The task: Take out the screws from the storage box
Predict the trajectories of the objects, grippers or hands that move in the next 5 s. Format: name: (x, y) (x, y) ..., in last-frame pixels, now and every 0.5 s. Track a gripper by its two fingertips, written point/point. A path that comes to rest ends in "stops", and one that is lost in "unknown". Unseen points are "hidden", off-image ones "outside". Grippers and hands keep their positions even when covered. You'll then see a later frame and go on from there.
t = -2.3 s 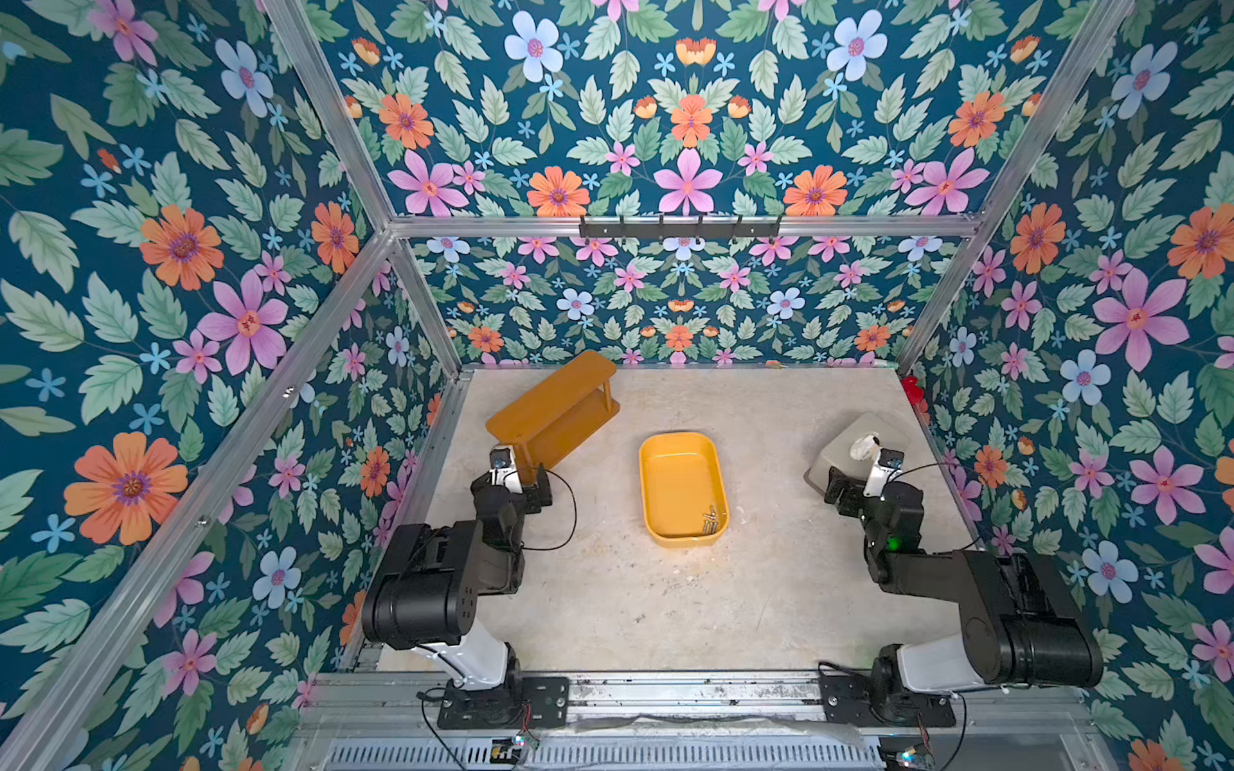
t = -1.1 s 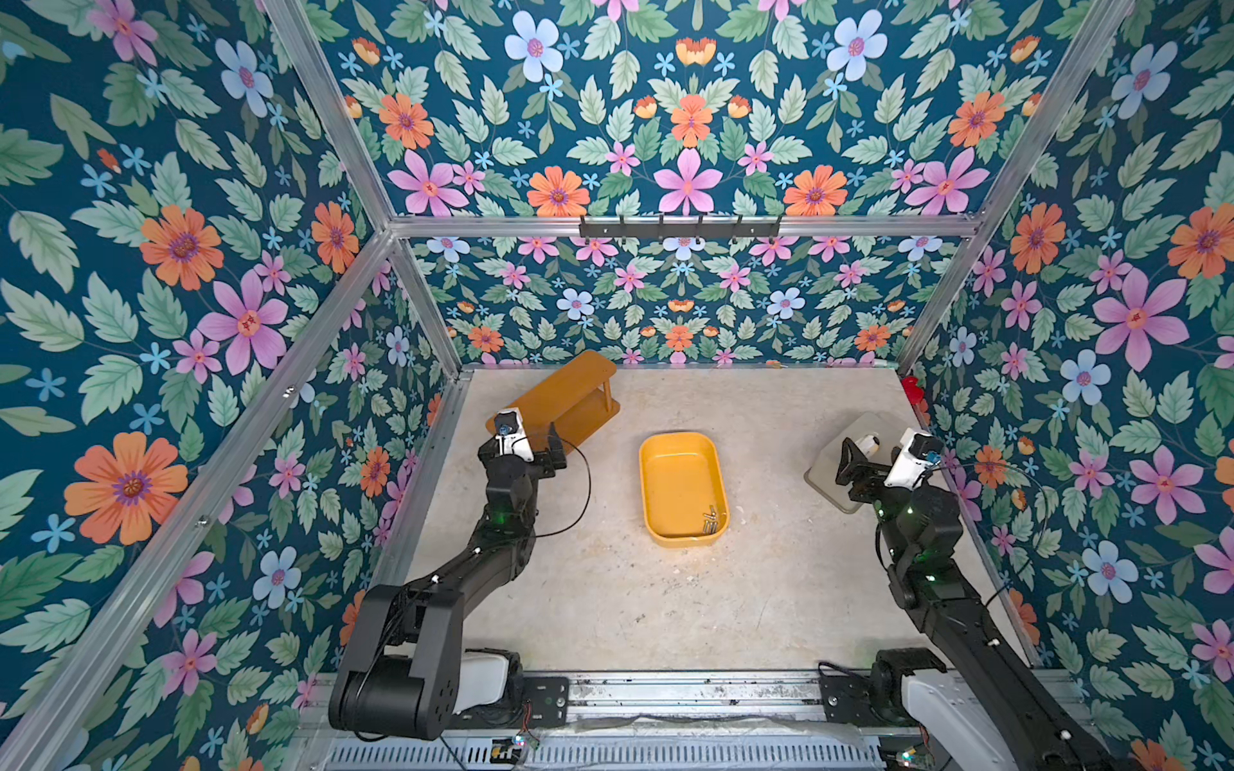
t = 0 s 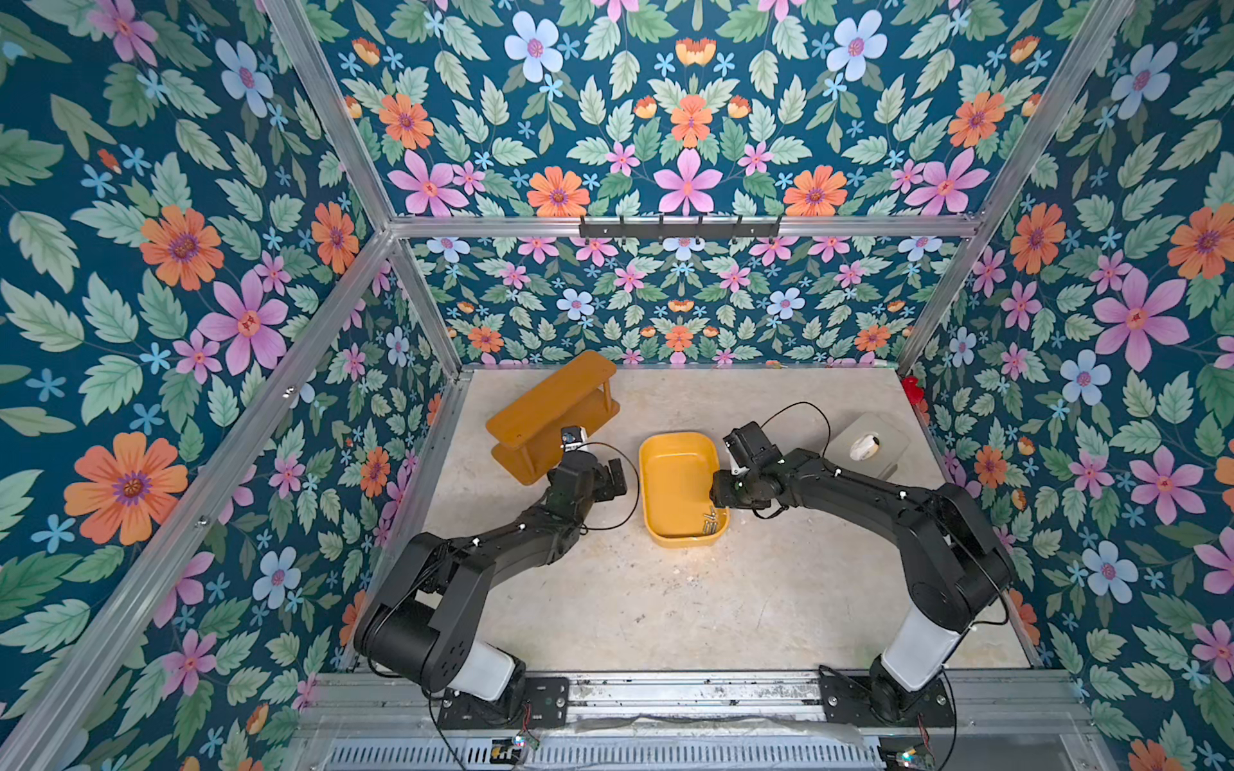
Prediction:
yellow storage box: (683, 488) (685, 483) (688, 478) (698, 518) (702, 532) (707, 545) stops
left gripper: (604, 474)/(621, 468) (604, 470)/(622, 465) (604, 466)/(623, 461) (605, 468)/(625, 463) (626, 491)/(643, 489) (647, 514)/(662, 515) (673, 511)/(687, 517) (710, 527)/(720, 534) (723, 538)/(732, 545) stops
right gripper: (712, 497)/(723, 501) (715, 495)/(727, 499) (719, 493)/(731, 497) (735, 528)/(744, 530) (735, 548)/(746, 550) (735, 568)/(748, 570) (753, 556)/(764, 562) (770, 544)/(778, 553) (764, 535)/(772, 545) stops

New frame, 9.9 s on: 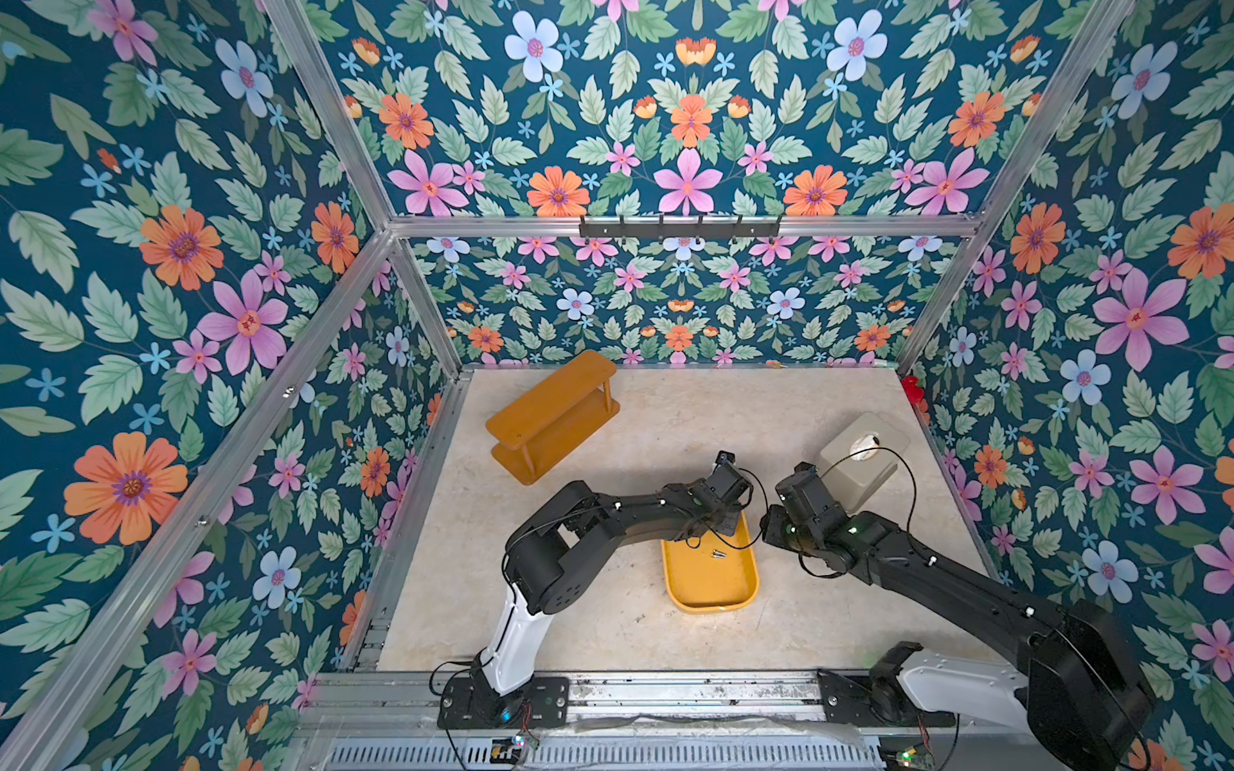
left gripper: (727, 526)/(733, 530) (721, 532)/(727, 535) (685, 520)/(691, 522) (652, 523)/(658, 525) (643, 542)/(649, 544) (645, 540)/(651, 542) (646, 541)/(652, 543) (647, 539)/(652, 541) stops
right gripper: (762, 532)/(769, 542) (760, 530)/(768, 540) (730, 527)/(739, 537) (709, 534)/(720, 543) (713, 554)/(725, 556) (715, 561)/(727, 559) (715, 562)/(727, 560) (715, 563)/(725, 561) (714, 561)/(722, 559) (711, 558)/(718, 556) (708, 554)/(714, 552)

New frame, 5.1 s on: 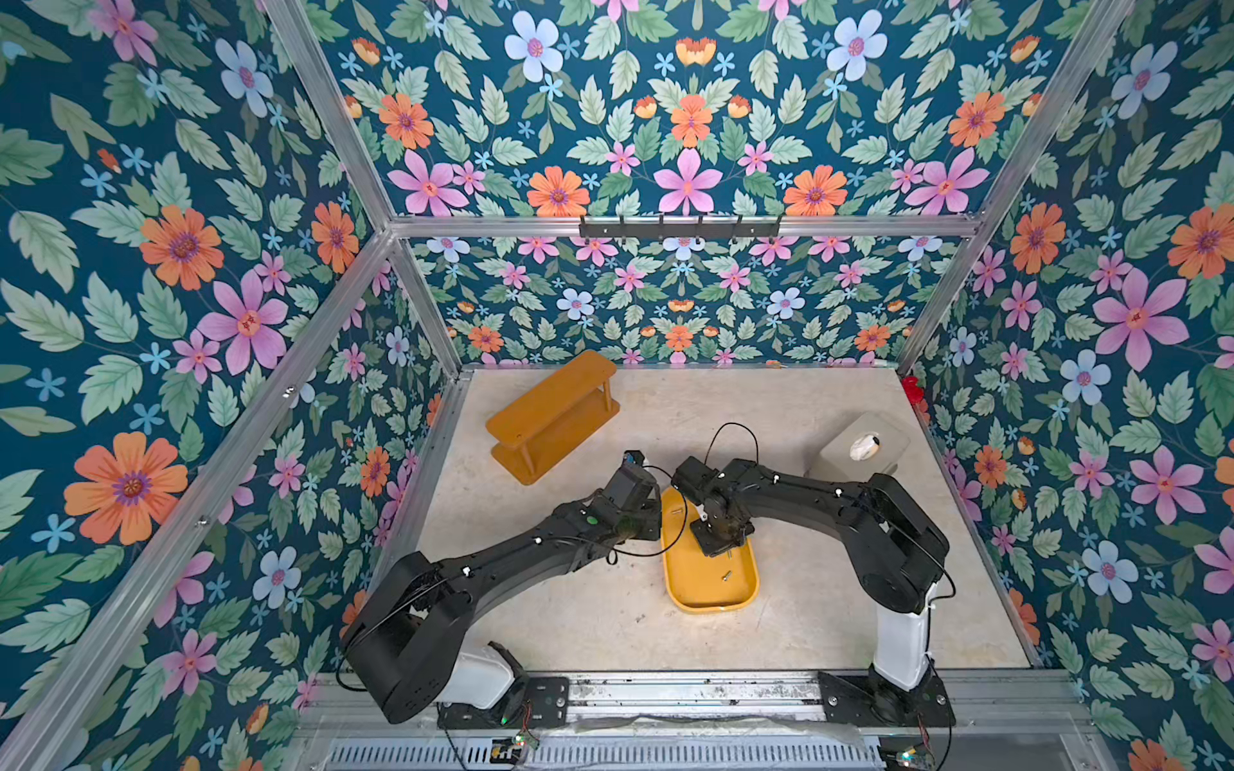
left gripper: (648, 532)/(657, 534) (648, 529)/(657, 531) (656, 525)/(667, 529) (689, 524)/(701, 528) (721, 526)/(733, 530) (723, 532)/(735, 536) (727, 532)/(737, 536) stops
right gripper: (708, 553)/(713, 551) (708, 553)/(713, 551) (708, 542)/(713, 541) (743, 547)/(748, 548) (765, 557)/(771, 559) (762, 557)/(767, 559) (763, 547)/(769, 549) (764, 541)/(769, 543) stops

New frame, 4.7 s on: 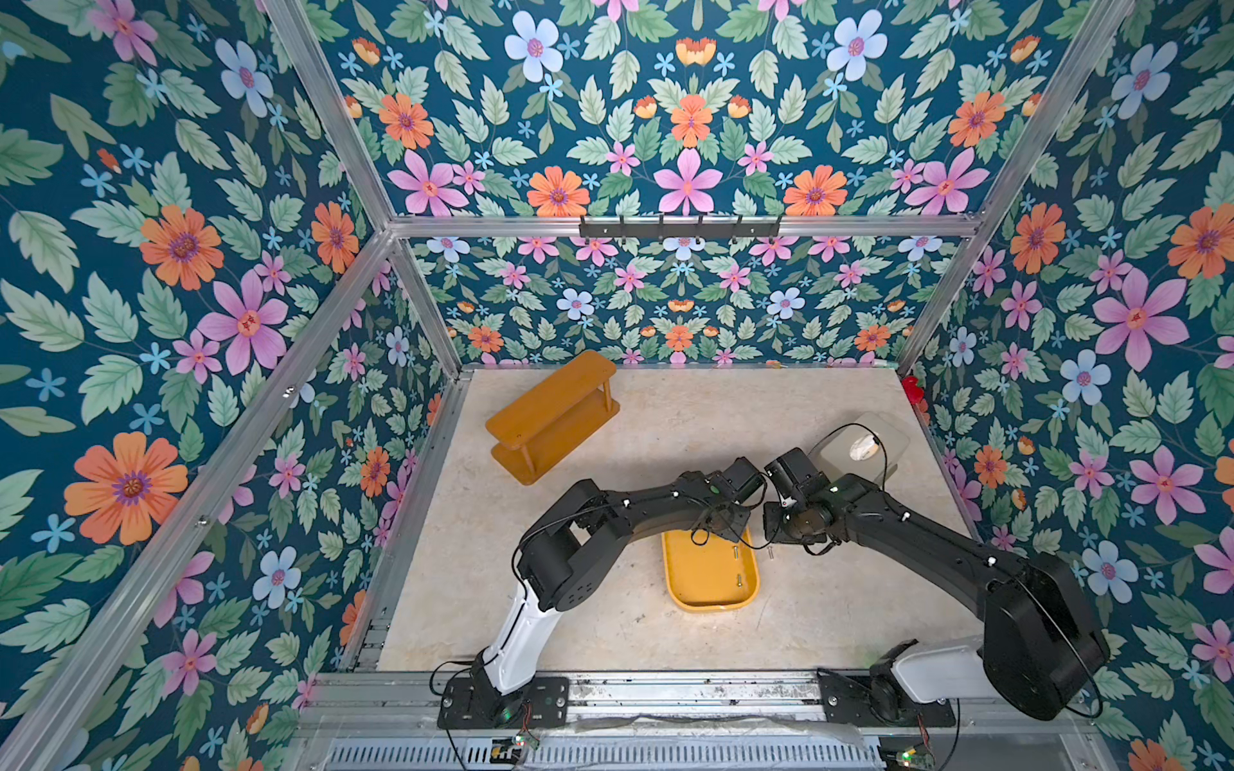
left gripper: (733, 534)/(742, 538) (733, 534)/(742, 538) (731, 533)/(740, 536) (731, 532)/(737, 536) (727, 533)/(732, 537) (718, 537)/(724, 541) (702, 547)/(710, 551) (691, 543)/(698, 546) (687, 546)/(695, 550) (702, 537)/(710, 540) (712, 534)/(720, 538)
right gripper: (765, 538)/(771, 540) (767, 538)/(773, 542) (767, 538)/(773, 542) (765, 538)/(773, 542) (764, 535)/(772, 540) (764, 535)/(771, 541) (750, 536)/(760, 542) (737, 537)/(748, 545) stops

